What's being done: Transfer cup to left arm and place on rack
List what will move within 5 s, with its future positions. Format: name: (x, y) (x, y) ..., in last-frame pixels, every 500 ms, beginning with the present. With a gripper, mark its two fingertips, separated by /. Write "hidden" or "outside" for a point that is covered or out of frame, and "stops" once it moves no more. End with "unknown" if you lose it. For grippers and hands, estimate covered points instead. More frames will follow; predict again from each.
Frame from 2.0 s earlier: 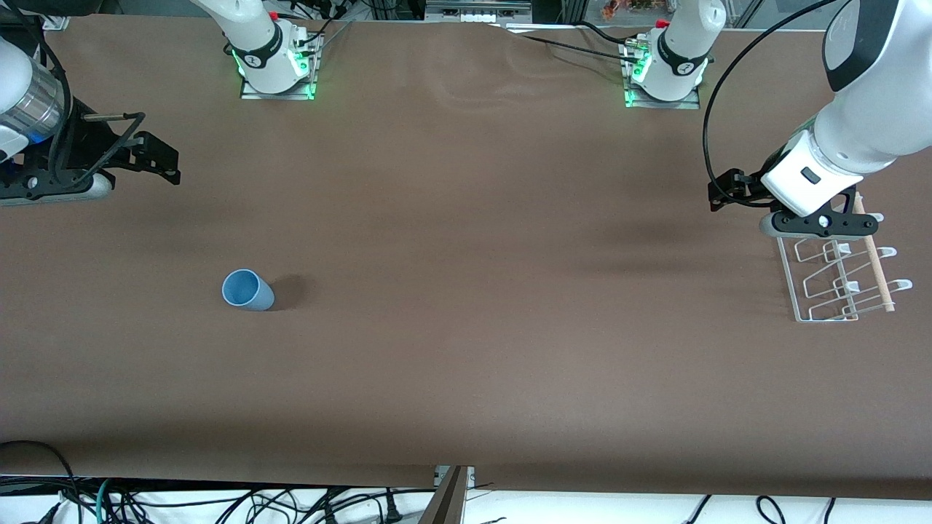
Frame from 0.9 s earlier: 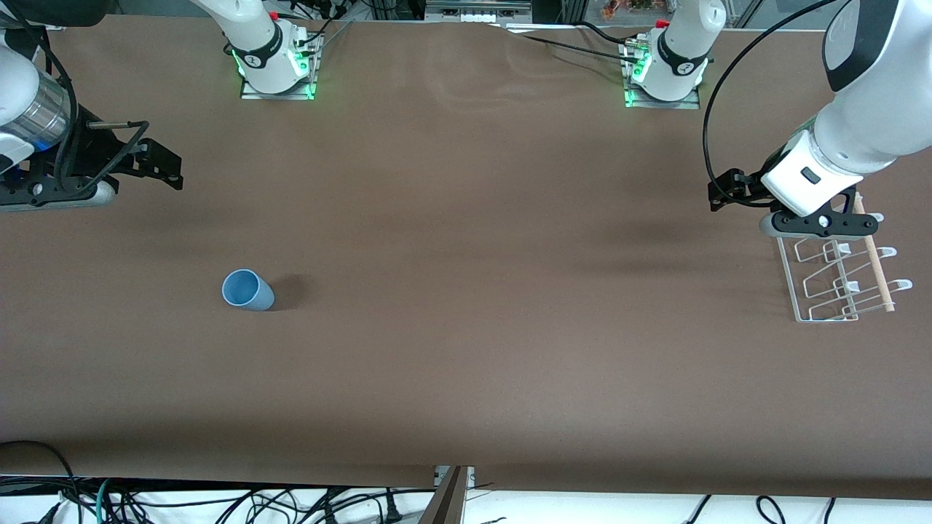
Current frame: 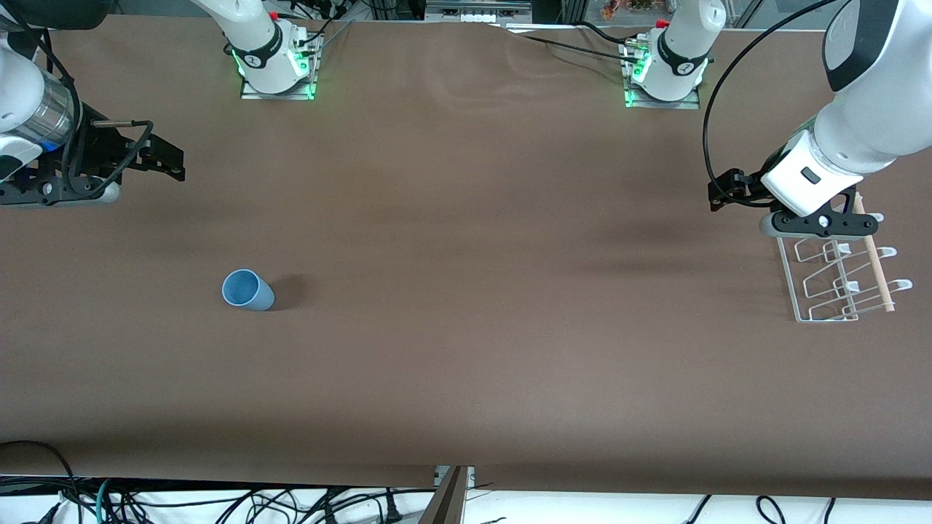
blue cup: (248, 290) (248, 290) (248, 290) (248, 290) (248, 289) (249, 287) (260, 281) (306, 259) (401, 217) (497, 174) (520, 160)
robot's left gripper: (713, 205)/(768, 208) (713, 205)/(768, 208) (713, 205)/(768, 208) (713, 205)/(768, 208) (713, 205)/(768, 208) (712, 205)/(767, 208) (712, 205)/(767, 208) (712, 205)/(767, 208) (710, 204)/(764, 208) (668, 172)/(712, 184) (650, 128)/(682, 170)
robot's right gripper: (122, 179)/(179, 176) (130, 185)/(187, 182) (137, 252)/(184, 249) (174, 273)/(216, 270) (189, 284)/(230, 279) (212, 289)/(236, 287) (245, 286)/(247, 286) (290, 267)/(292, 267) (423, 213)/(425, 214) (490, 162)/(492, 163) (520, 144)/(522, 145)

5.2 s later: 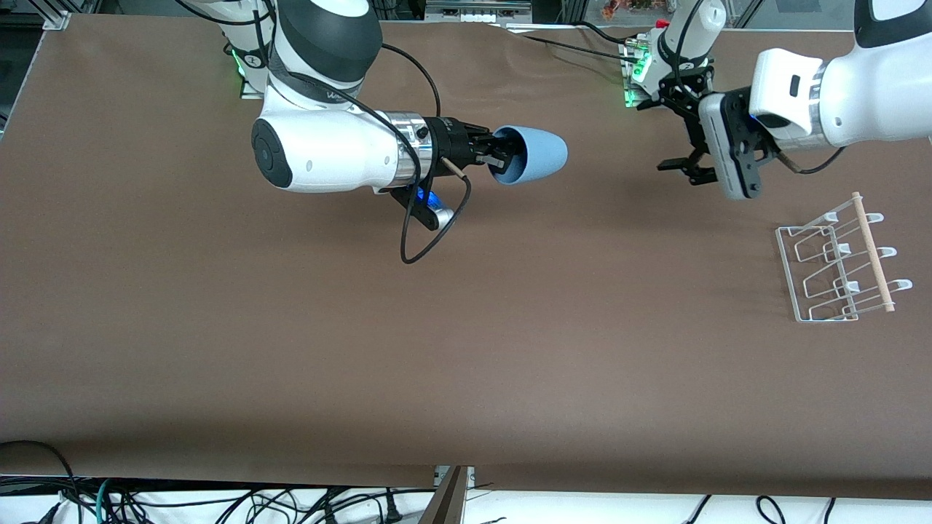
blue cup: (529, 154) (534, 152) (537, 151) (537, 151) (563, 160) (616, 179) hidden hidden hidden hidden (869, 220)
robot's left gripper: (641, 107)/(659, 162) (573, 100)/(583, 161) (535, 128)/(543, 186) (529, 132)/(535, 178) (536, 129)/(541, 175) (604, 153)/(612, 195) (739, 200)/(759, 235) (864, 221)/(894, 255) (902, 220)/outside (889, 215)/(922, 241) (868, 208)/(896, 232)
robot's right gripper: (520, 144)/(521, 145) (522, 144)/(524, 145) (529, 143)/(531, 144) (530, 143)/(533, 144) (464, 160)/(488, 182) (240, 222)/(261, 248) (161, 214)/(190, 239) (156, 188)/(196, 206) (95, 170)/(149, 179) (76, 171)/(131, 175) (86, 171)/(142, 173)

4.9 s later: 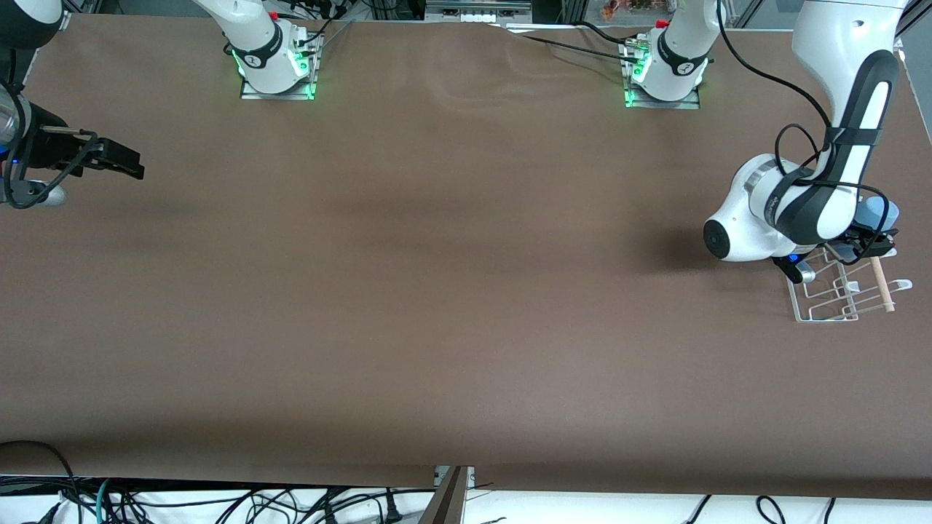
blue cup: (869, 220) (865, 224) (870, 227) (849, 240) (826, 258) stops
robot's left gripper: (868, 208)/(896, 232) (864, 213)/(891, 237) (870, 216)/(897, 240) (860, 214)/(894, 245) (860, 216)/(895, 246) (846, 218)/(888, 245) (783, 200)/(833, 222) (718, 203)/(775, 220) (680, 220)/(738, 237) (736, 242)/(793, 248) (756, 217)/(814, 220)
robot's right gripper: (84, 171)/(139, 174) (99, 173)/(154, 174) (105, 178)/(162, 177) stops

